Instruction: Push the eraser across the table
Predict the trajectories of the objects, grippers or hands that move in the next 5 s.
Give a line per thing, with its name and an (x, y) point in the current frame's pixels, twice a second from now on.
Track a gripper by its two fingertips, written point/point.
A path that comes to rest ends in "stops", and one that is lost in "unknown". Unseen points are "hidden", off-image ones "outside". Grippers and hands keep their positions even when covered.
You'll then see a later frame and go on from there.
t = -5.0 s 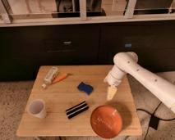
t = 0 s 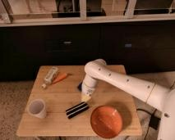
robot's right gripper: (82, 103)/(82, 100) (79, 104)/(79, 101) (75, 105)/(75, 102) (75, 106)/(74, 103) (73, 106)/(73, 103) (73, 106)/(72, 104) (72, 107)/(72, 105) (72, 108)/(71, 105) (71, 108)/(71, 106) (71, 109)/(70, 107) (70, 110)/(69, 107)

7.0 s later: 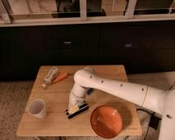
robot's right gripper: (70, 115)/(69, 112) (72, 119)/(71, 115) (77, 122)/(76, 118) (79, 122)/(78, 119) (78, 121)/(77, 118) (77, 121)/(76, 118) (75, 117)/(75, 115) (74, 116)/(73, 115) (71, 115)/(71, 114) (69, 115)/(68, 114) (68, 115)/(68, 114)

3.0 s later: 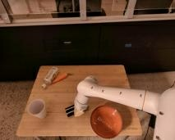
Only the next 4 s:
robot's right gripper: (75, 117)/(75, 115) (74, 116)/(73, 115) (71, 115)/(71, 114) (69, 115)/(68, 114) (68, 115)/(68, 114) (67, 115)/(66, 114) (66, 115)/(65, 114) (66, 115)/(65, 114) (70, 114)/(70, 113)

